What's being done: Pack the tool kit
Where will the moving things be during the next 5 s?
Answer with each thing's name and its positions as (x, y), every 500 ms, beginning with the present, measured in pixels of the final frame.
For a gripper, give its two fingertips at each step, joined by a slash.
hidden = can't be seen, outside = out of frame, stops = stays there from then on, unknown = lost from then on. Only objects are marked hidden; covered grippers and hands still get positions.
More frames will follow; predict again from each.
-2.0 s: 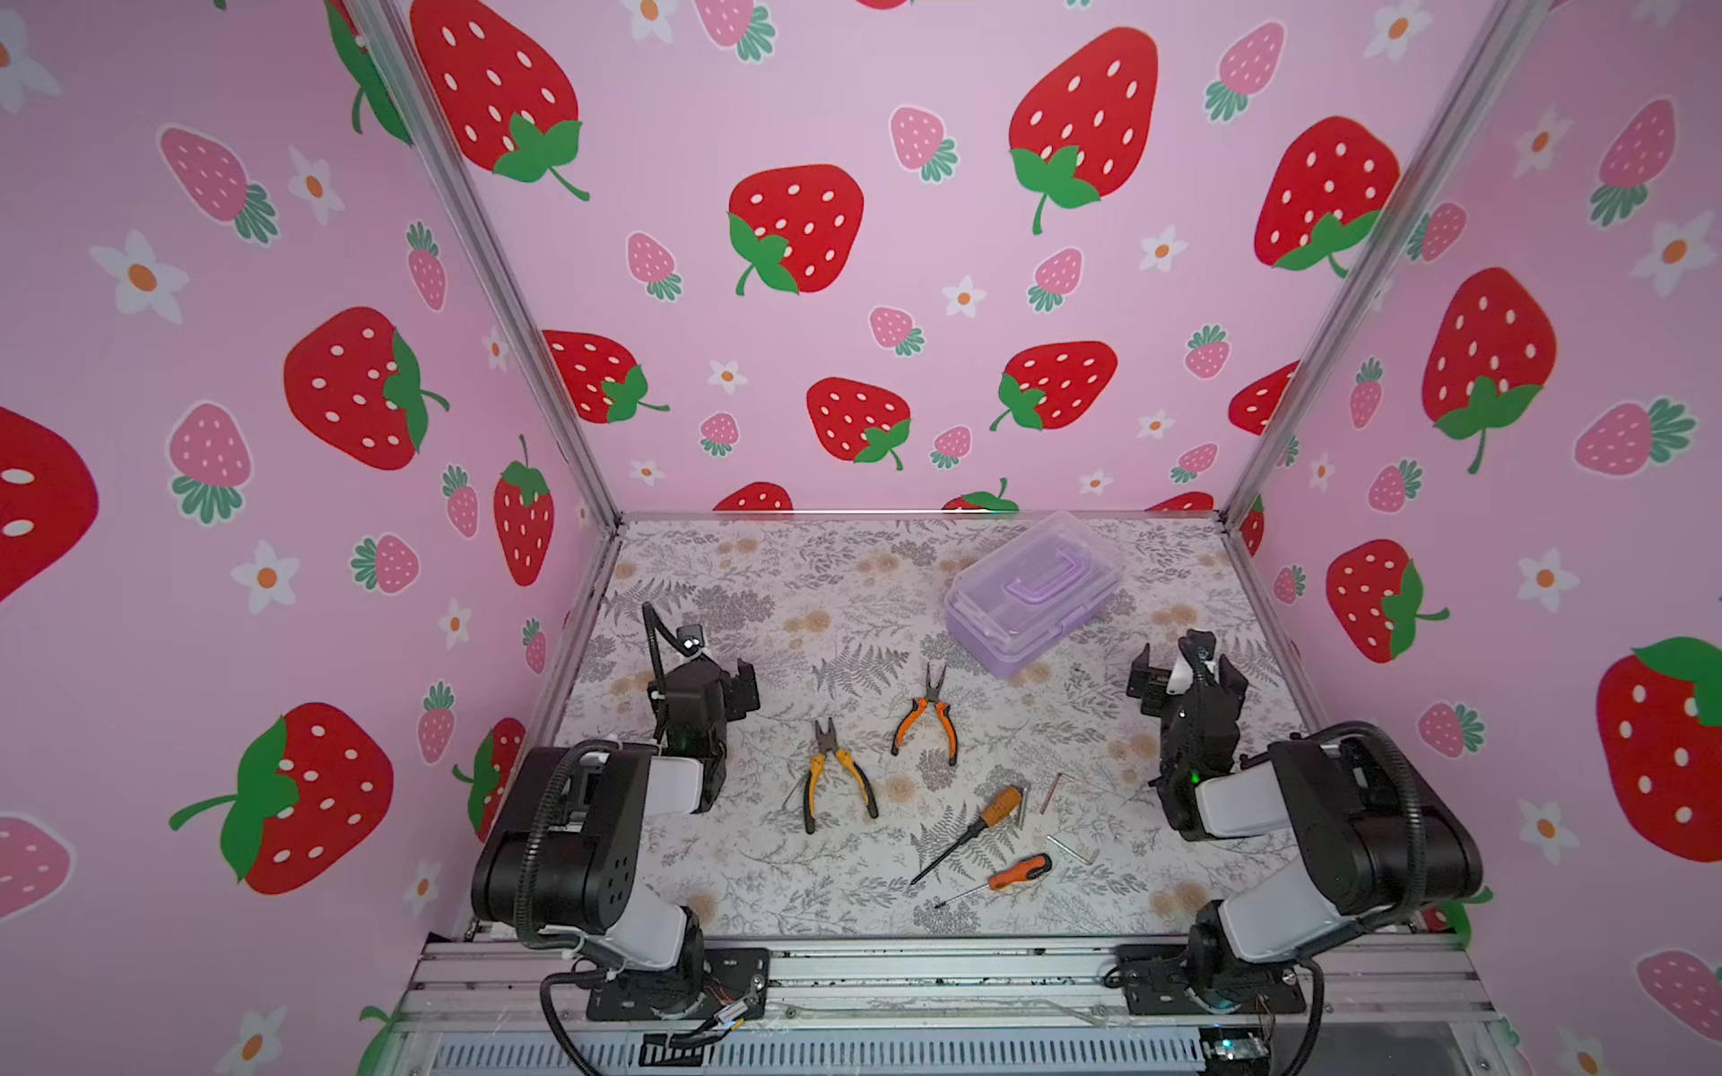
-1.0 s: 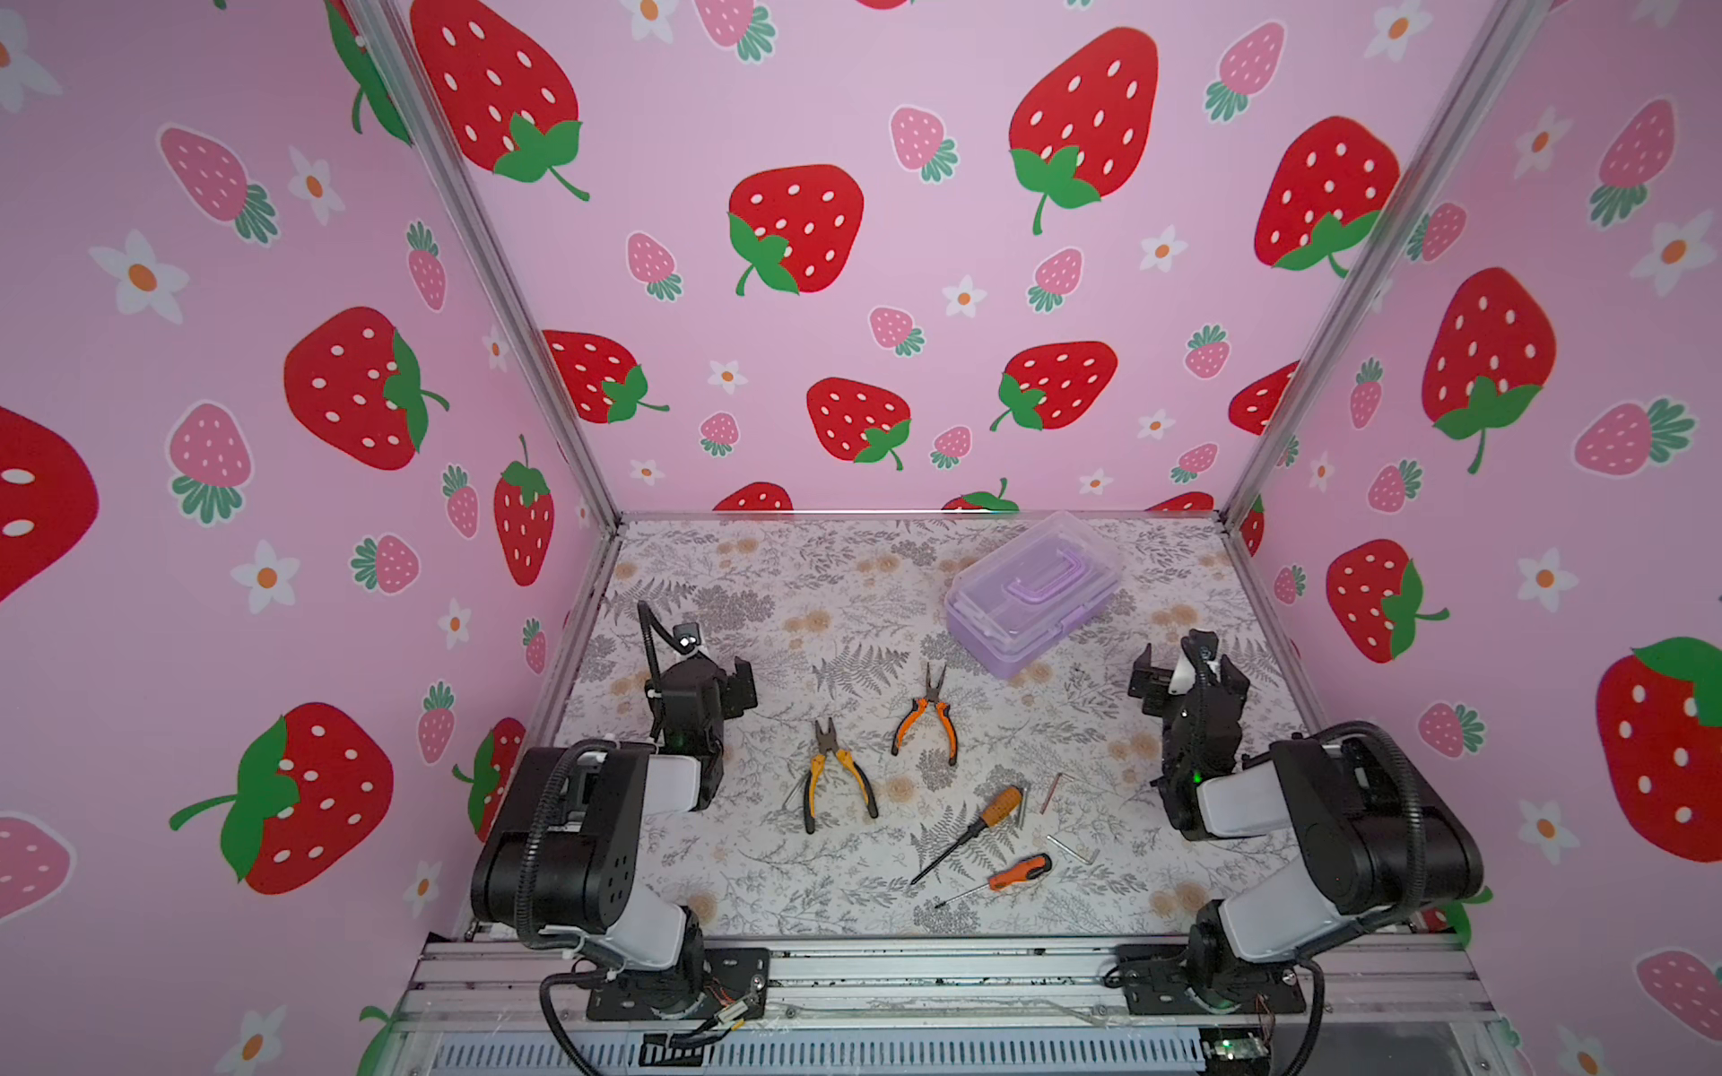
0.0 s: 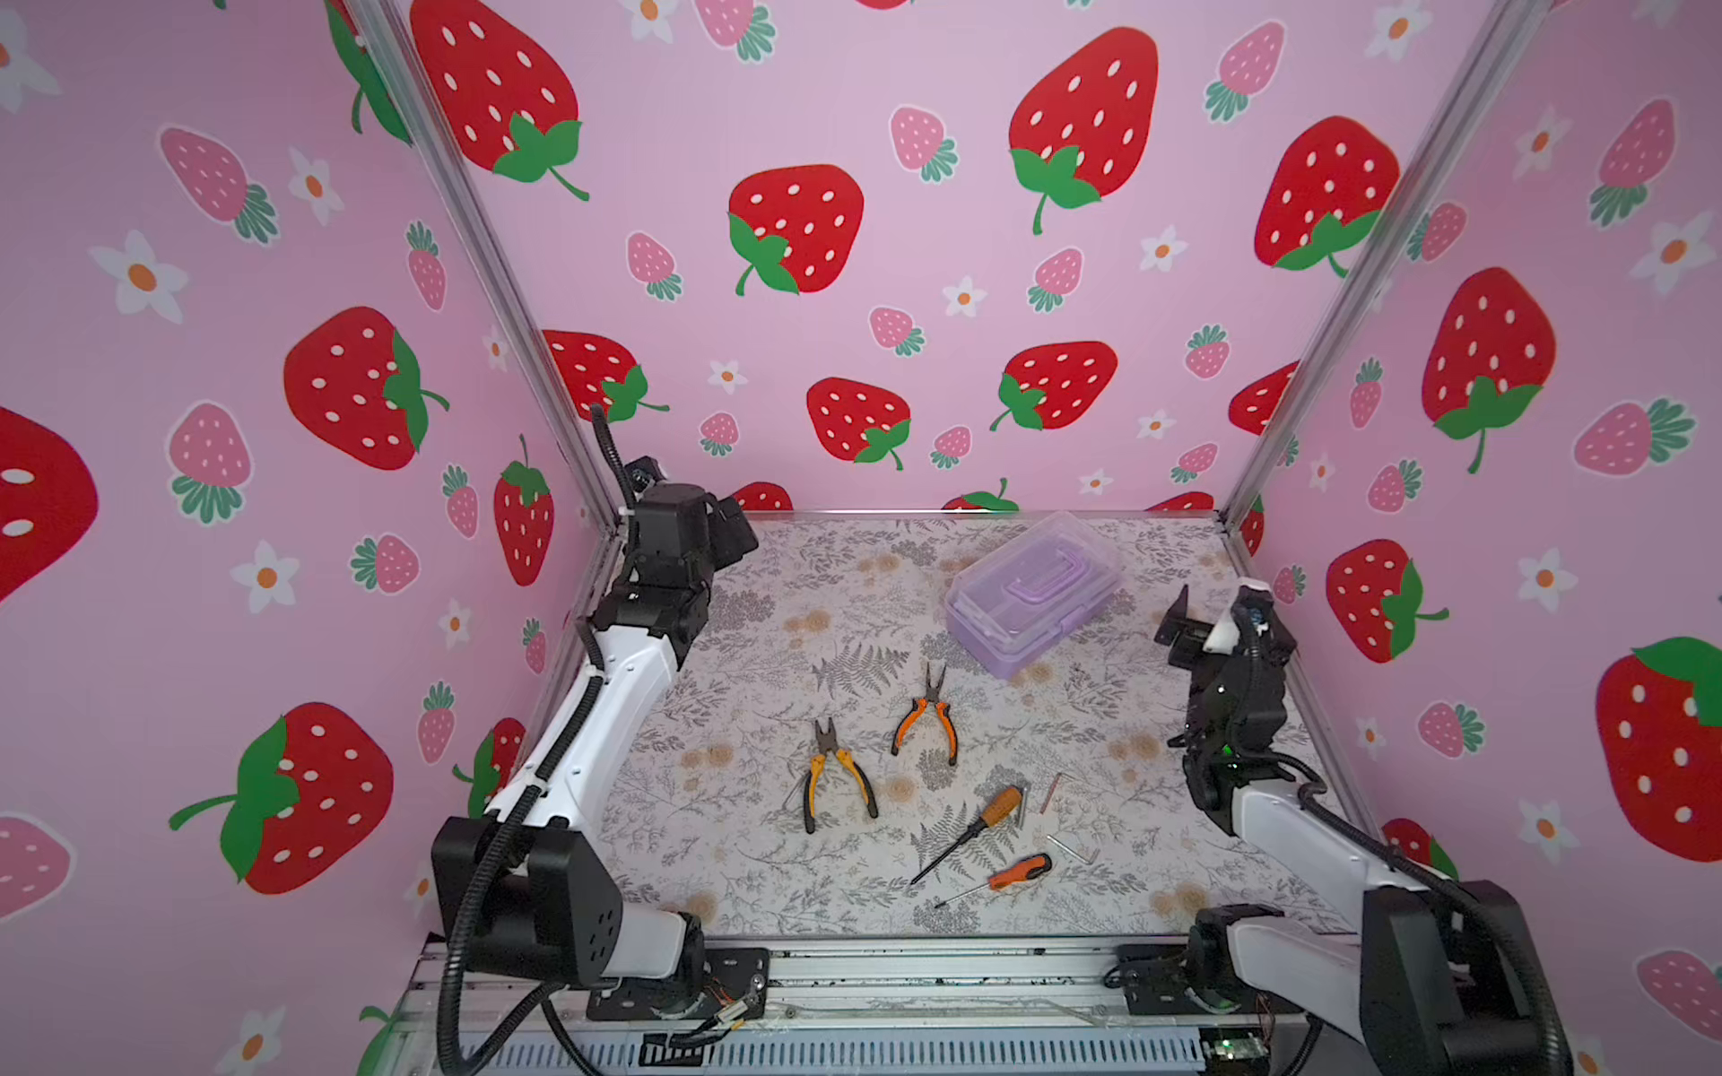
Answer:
purple toolbox with clear lid: (1030, 594) (1030, 594) (1030, 594) (1001, 584) (934, 589) stops
left gripper: (710, 511)/(748, 525) (802, 506)/(826, 531) (923, 516)/(932, 543) (969, 530)/(969, 560) (952, 541)/(955, 573) (944, 543)/(944, 575) (943, 540)/(943, 572) (936, 535)/(936, 568) stops
right gripper: (1181, 589)/(1257, 603) (1142, 594)/(1184, 593) (1113, 592)/(1135, 573) (1063, 576)/(1079, 551) (982, 578)/(990, 554) (981, 593)/(978, 574) (992, 600)/(984, 584) (987, 603)/(977, 584) (982, 597)/(974, 576) stops

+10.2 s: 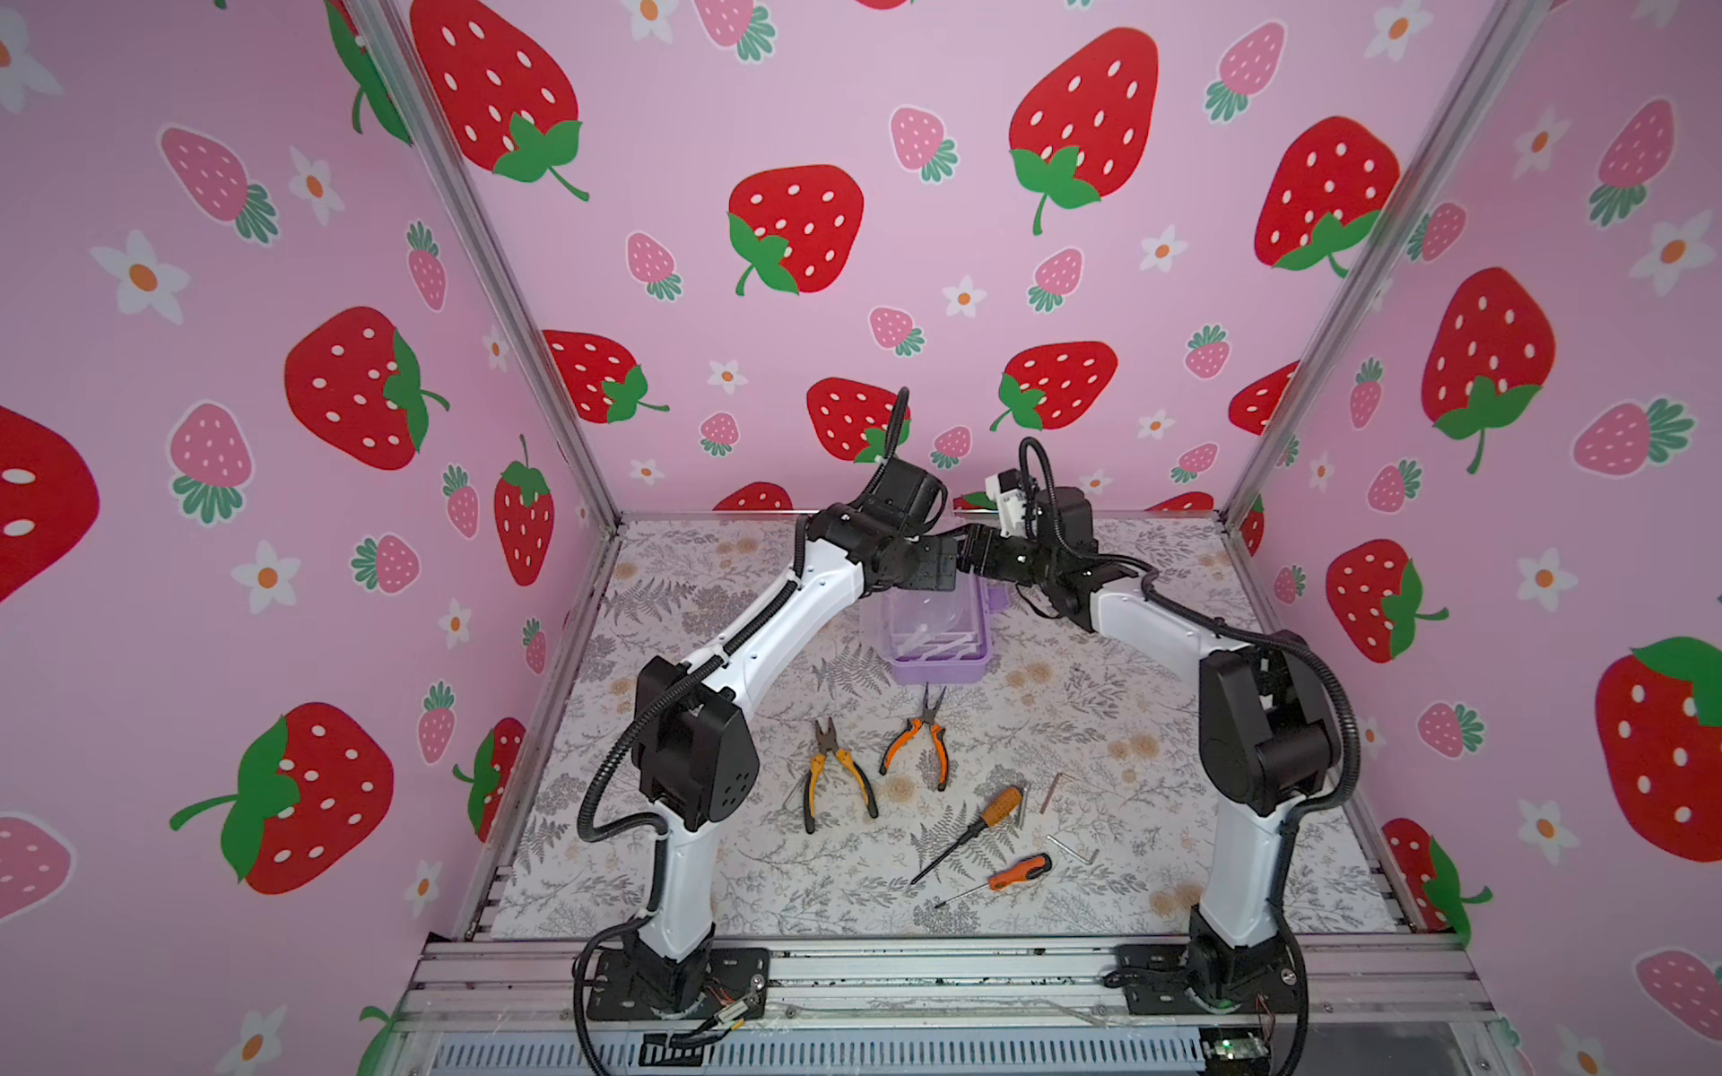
left gripper: (955, 546)/(952, 581) (972, 564)/(963, 599) (970, 569)/(958, 604) (926, 551)/(922, 586) (867, 538)/(880, 569) (841, 550)/(861, 577) (831, 566)/(851, 593) (820, 575)/(838, 601) (840, 609)/(854, 639) (883, 666)/(890, 701) (912, 716)/(914, 747)
right gripper: (958, 562)/(958, 541) (962, 564)/(962, 541) (963, 567)/(965, 543) (981, 578)/(976, 555) (1007, 602)/(1002, 579) (1010, 622)/(1013, 599) (1007, 627)/(1010, 607) (1008, 628)/(1010, 608) (999, 655)/(994, 629) (976, 705)/(964, 674) (949, 763)/(941, 735)

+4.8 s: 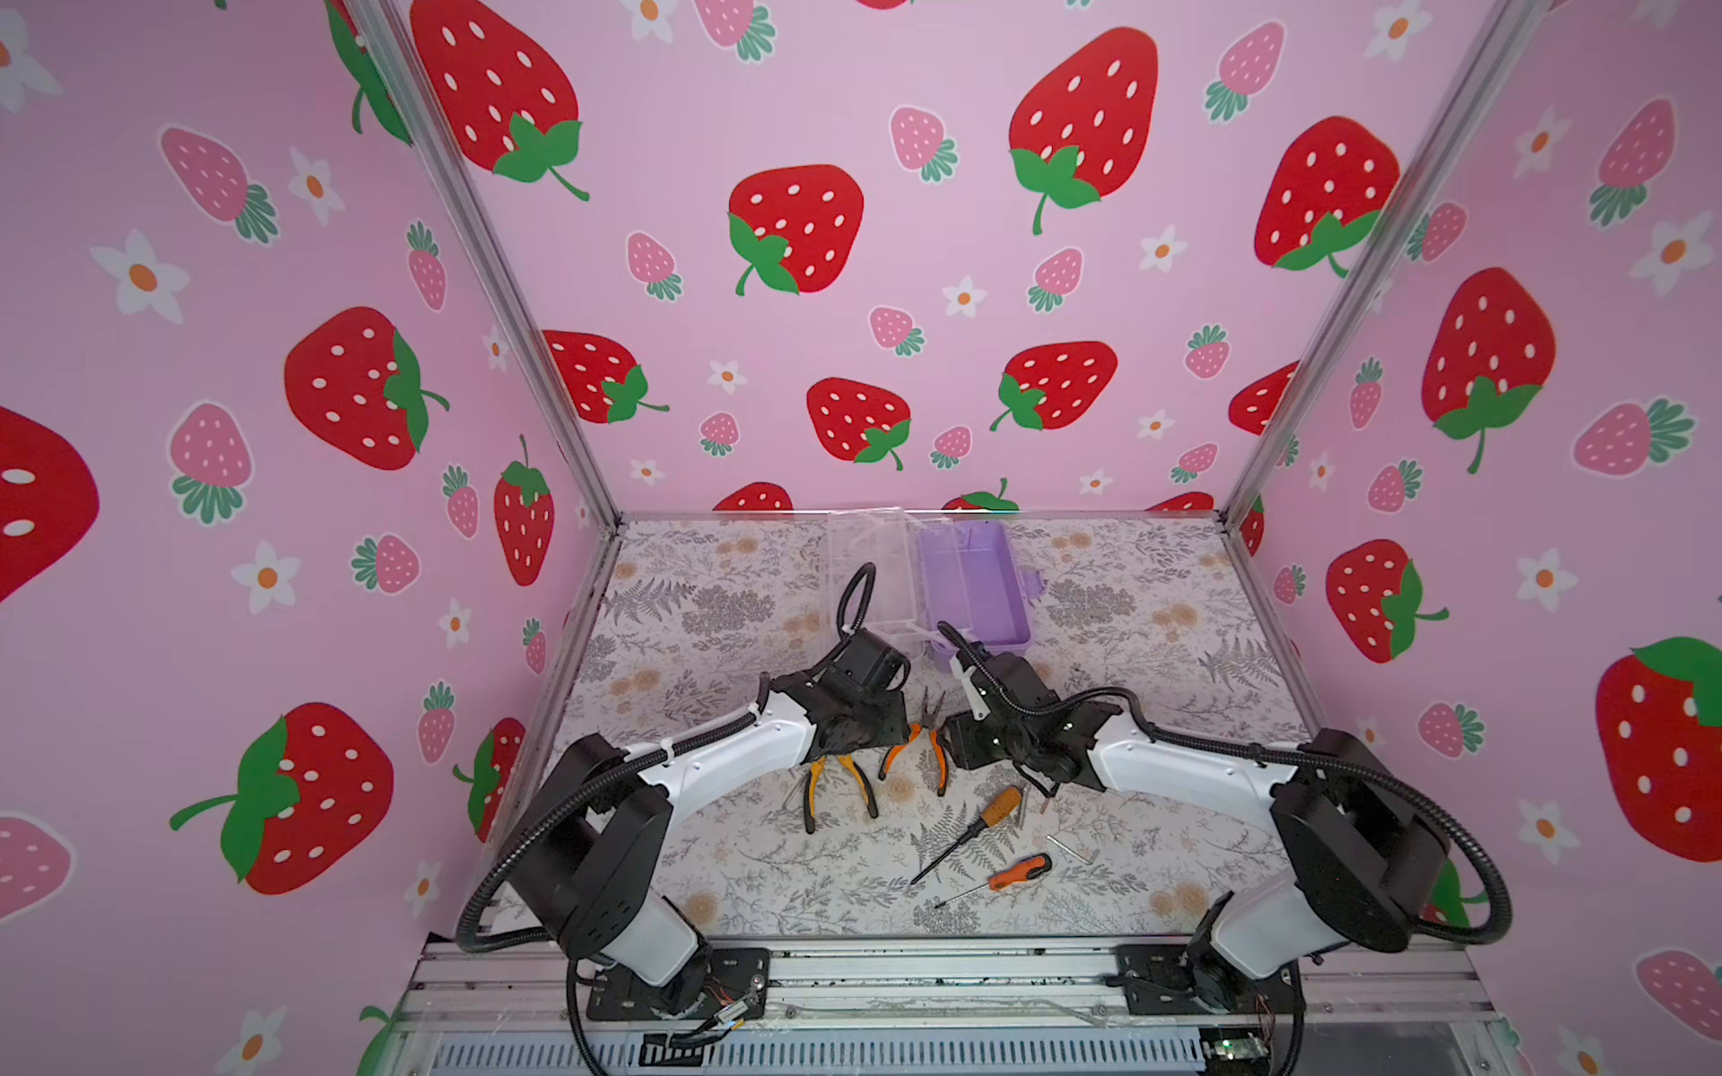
orange needle-nose pliers: (917, 742) (917, 742) (920, 740) (920, 734) (909, 736) (941, 688) (1012, 573) (989, 586) (970, 599) stops
left gripper: (901, 705)/(904, 737) (928, 732)/(928, 761) (920, 724)/(920, 753) (880, 724)/(883, 753) (900, 714)/(903, 746) (889, 696)/(894, 729) (823, 672)/(834, 716) (820, 672)/(830, 714) (819, 672)/(827, 713) (821, 688)/(830, 727) (821, 714)/(832, 749)
right gripper: (950, 756)/(942, 726) (947, 775)/(939, 748) (947, 772)/(939, 745) (950, 764)/(939, 745) (931, 760)/(920, 744) (957, 711)/(950, 693) (1023, 613)/(1025, 589) (999, 619)/(1001, 597) (978, 621)/(978, 598) (981, 621)/(976, 593) (992, 630)/(984, 600)

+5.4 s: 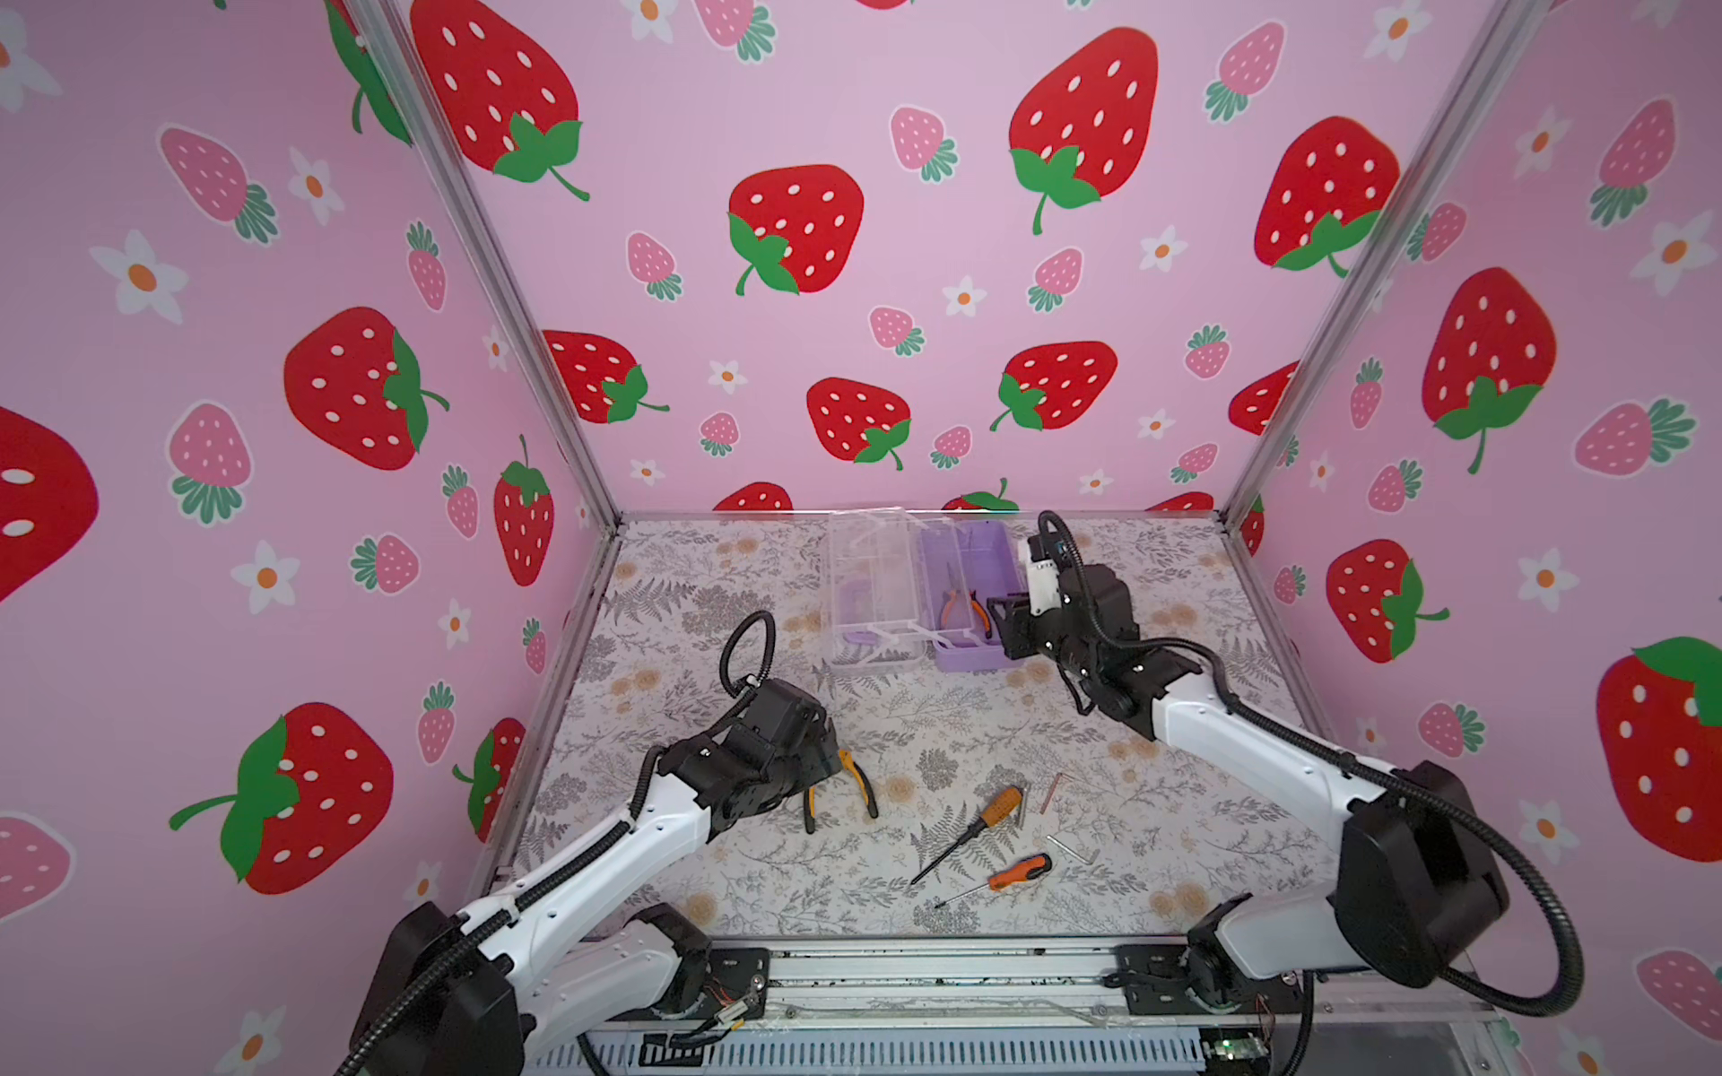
yellow and black pliers: (834, 772) (834, 772) (834, 772) (836, 772) (845, 769) (853, 767) (853, 765) (853, 762) (863, 755) (900, 709) (944, 651)
left gripper: (821, 737)/(834, 769) (821, 759)/(837, 784) (821, 771)/(842, 788) (814, 777)/(847, 774) (821, 772)/(855, 765) (829, 766)/(861, 758) (833, 763)/(860, 753) (836, 760)/(856, 741) (828, 747)/(844, 730) (825, 705)/(843, 724) (822, 681)/(841, 712)
right gripper: (1001, 638)/(990, 605) (956, 749)/(935, 715) (937, 796)/(916, 766) (955, 804)/(938, 774) (940, 804)/(923, 775) (913, 803)/(897, 774) (882, 798)/(874, 772) (892, 796)/(883, 772) (906, 785)/(893, 764) (932, 743)/(920, 722) (969, 684)/(961, 663)

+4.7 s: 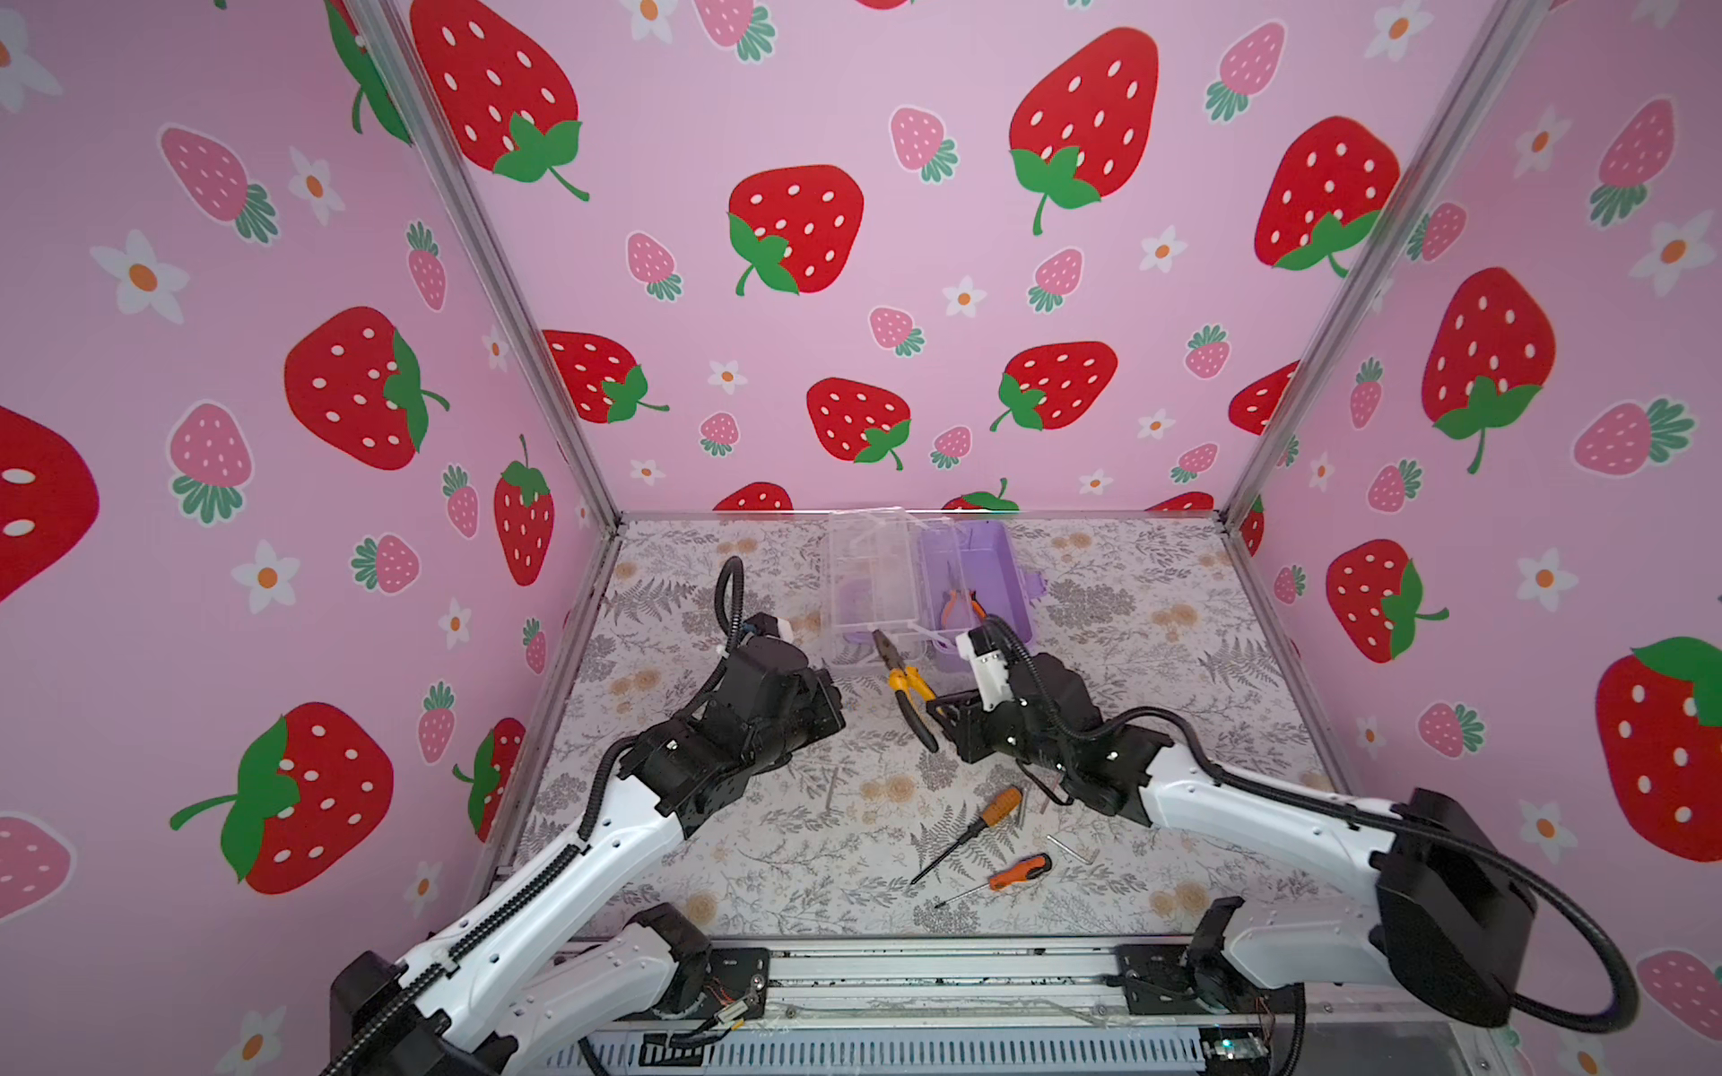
yellow and black pliers: (915, 691) (964, 624) (1002, 567) (994, 568) (987, 576) stops
left gripper: (823, 689)/(842, 721) (822, 675)/(841, 706) (821, 663)/(839, 693) (819, 661)/(838, 690) (816, 660)/(835, 689) (809, 660)/(828, 690) (846, 710)/(855, 744) (916, 778)/(917, 814) (1000, 817)/(1005, 848) (1021, 825)/(1023, 855) (1025, 839)/(1023, 872)
right gripper: (942, 726)/(931, 705) (987, 656)/(982, 635) (1020, 597)/(1020, 575) (1005, 594)/(1007, 573) (988, 599)/(992, 577) (981, 600)/(989, 574) (997, 650)/(995, 616) (1019, 716)/(1007, 677) (1029, 749)/(1018, 712) (1014, 752)/(1003, 717) (1004, 756)/(993, 724)

